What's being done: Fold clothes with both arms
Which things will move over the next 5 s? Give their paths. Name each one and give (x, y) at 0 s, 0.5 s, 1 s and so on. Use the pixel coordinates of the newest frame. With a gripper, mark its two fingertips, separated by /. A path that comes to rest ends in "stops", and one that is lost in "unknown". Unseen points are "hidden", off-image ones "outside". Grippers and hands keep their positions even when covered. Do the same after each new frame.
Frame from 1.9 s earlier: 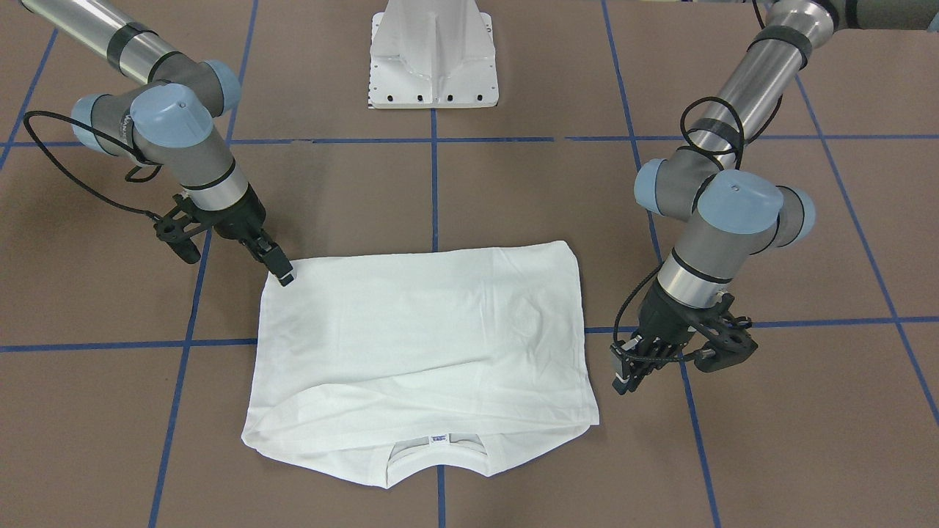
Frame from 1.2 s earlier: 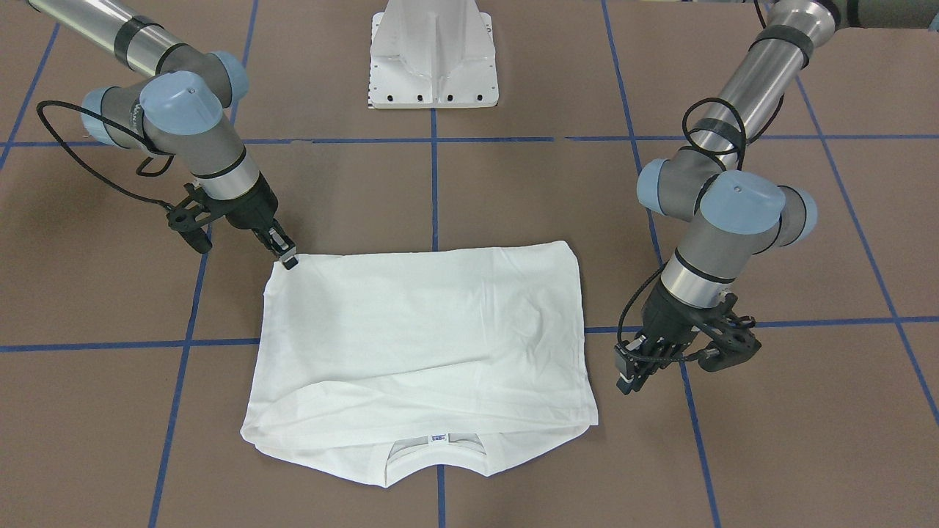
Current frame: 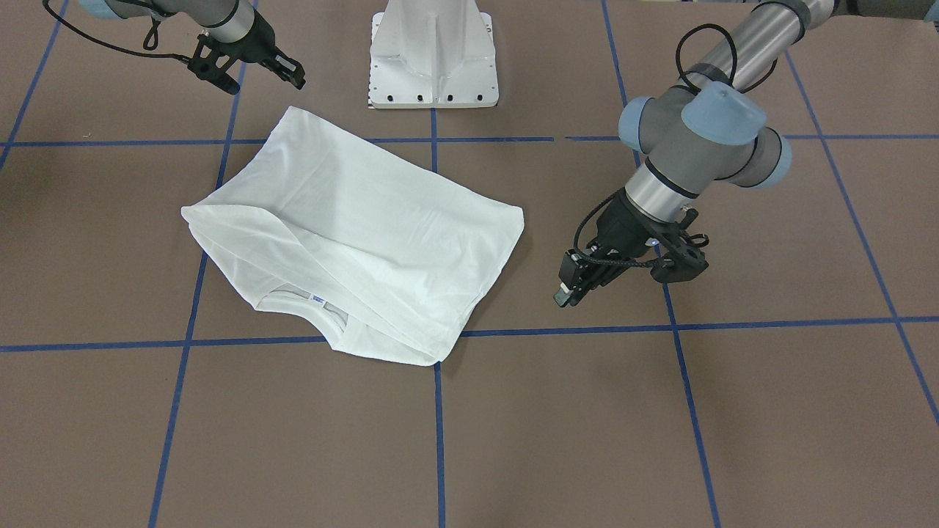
white T-shirt: (354, 243) (354, 243) (355, 244) (359, 247) (364, 249) (393, 285) (416, 313) stops
robot's left gripper: (570, 305)/(560, 306) (537, 232)/(524, 234) (516, 211)/(499, 216) (513, 210)/(498, 215) (516, 230)/(516, 230) (542, 339)/(542, 339) (528, 413)/(527, 413) (519, 387)/(506, 390) (557, 307)/(545, 307) (576, 294)/(563, 294) (581, 294)/(568, 294)
robot's right gripper: (301, 88)/(290, 81) (282, 128)/(253, 104) (247, 181)/(223, 154) (245, 186)/(222, 158) (245, 191)/(222, 163) (254, 190)/(231, 163) (264, 200)/(239, 177) (317, 215)/(283, 197) (364, 213)/(318, 204) (381, 202)/(331, 205) (381, 192)/(339, 200)

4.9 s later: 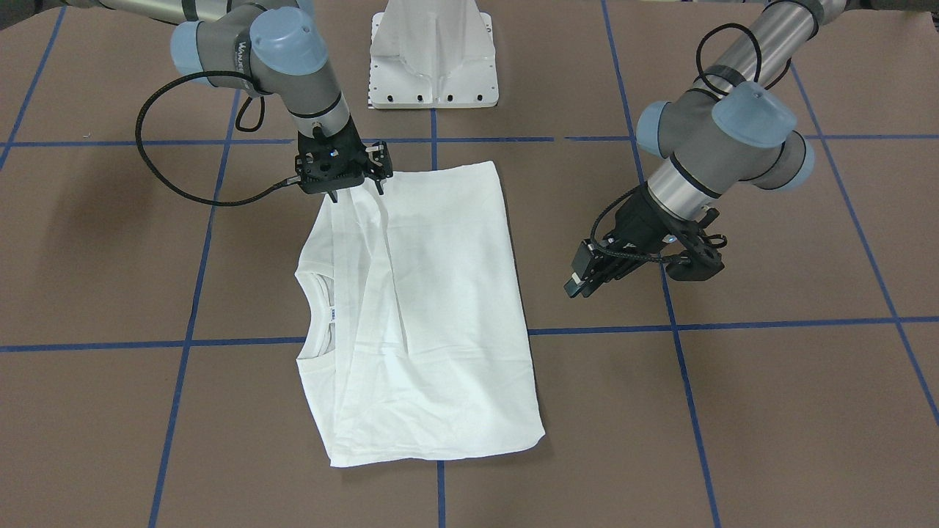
robot's right gripper: (382, 191)/(336, 200) (373, 194)/(355, 198) (363, 196)/(363, 196) (339, 189)/(339, 189) (319, 185)/(319, 185) (324, 183)/(312, 185) (344, 181)/(303, 171) (351, 186)/(322, 163) stops

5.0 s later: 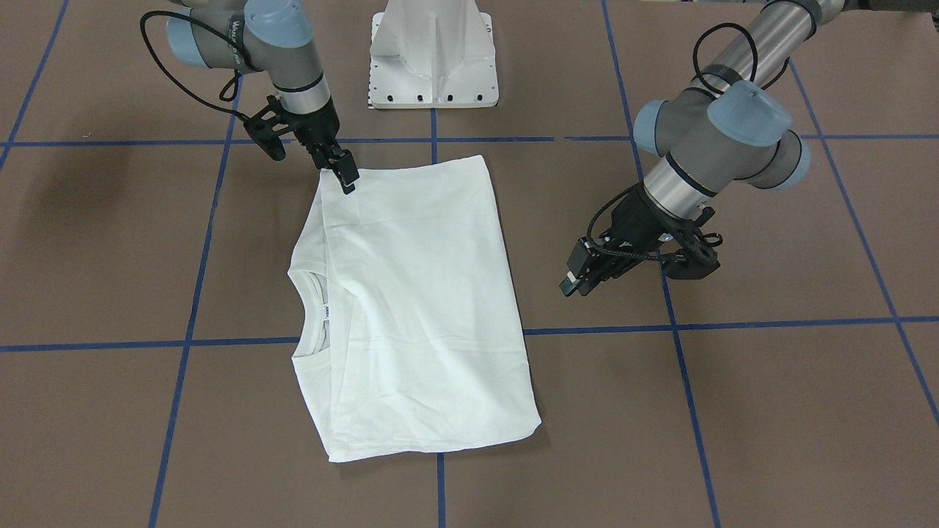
white T-shirt: (411, 312) (411, 312) (411, 312) (411, 311) (410, 309) (407, 299) (406, 297) stops
robot's left gripper: (579, 293)/(564, 293) (579, 293)/(564, 293) (580, 292)/(565, 292) (580, 289)/(565, 289) (554, 251)/(541, 252) (525, 170)/(512, 172) (491, 156)/(478, 159) (494, 163)/(480, 168) (491, 166)/(482, 169) (484, 162)/(482, 162) (472, 126)/(471, 126)
robot's right gripper: (349, 193)/(324, 170) (347, 195)/(324, 175) (341, 192)/(332, 184) (337, 188)/(335, 186) (339, 177)/(336, 175) (341, 167)/(339, 165) (341, 166)/(339, 163) (341, 165)/(339, 163) (345, 164)/(342, 162) (345, 164)/(343, 162) (338, 142)/(336, 140)

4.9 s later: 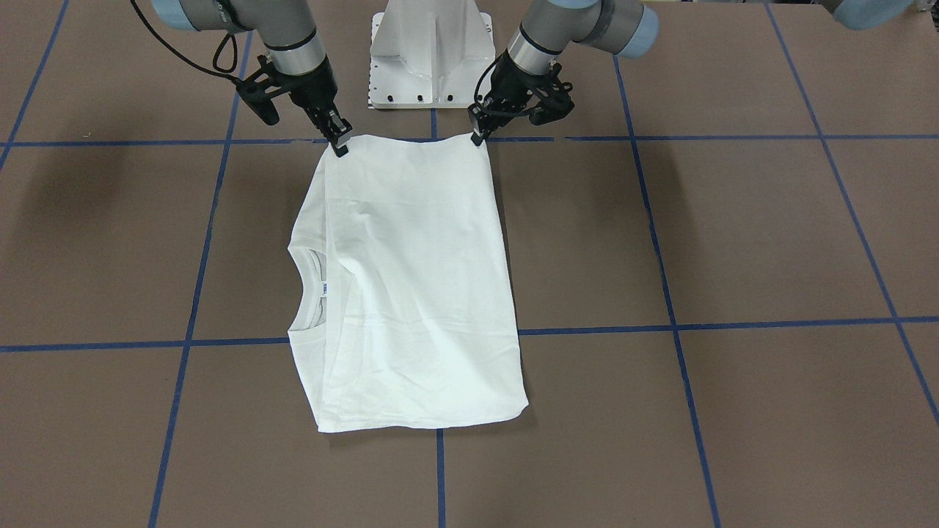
white T-shirt: (408, 287) (409, 303) (409, 318) (409, 343) (407, 370) (406, 384) stops
robot's left gripper: (474, 135)/(473, 136) (470, 151)/(468, 151) (478, 269)/(476, 269) (495, 340)/(493, 340) (487, 381)/(485, 382) (542, 436)/(516, 450) (590, 421)/(542, 438) (723, 386)/(669, 381) outside/(875, 362) outside outside
robot's right gripper: (341, 149)/(338, 147) (334, 152)/(332, 150) (332, 244)/(330, 241) (332, 329)/(329, 326) (323, 377)/(319, 373) (296, 430)/(266, 401) (253, 442)/(207, 408) (104, 422)/(50, 402) outside outside outside

